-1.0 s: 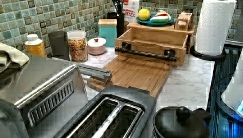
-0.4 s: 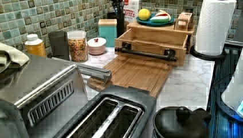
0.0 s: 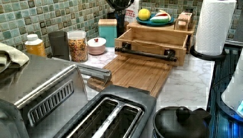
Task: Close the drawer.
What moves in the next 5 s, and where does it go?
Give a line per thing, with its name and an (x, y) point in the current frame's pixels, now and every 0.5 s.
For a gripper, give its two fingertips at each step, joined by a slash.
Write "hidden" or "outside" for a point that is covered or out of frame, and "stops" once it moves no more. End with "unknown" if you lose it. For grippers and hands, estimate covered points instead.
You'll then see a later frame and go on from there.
wooden drawer with black handle: (151, 46) (151, 46) (151, 46) (152, 46) (152, 46) (152, 45) (156, 41) (158, 38) (159, 37) stops
black robot gripper: (121, 34)/(120, 33) (125, 44)/(123, 43) (128, 54)/(126, 53) (133, 59)/(130, 59) (137, 61)/(135, 61) (142, 61)/(140, 61) (146, 56)/(144, 56) (150, 50)/(148, 50) (153, 47)/(151, 47) (154, 45)/(152, 45) (154, 45)/(152, 45)

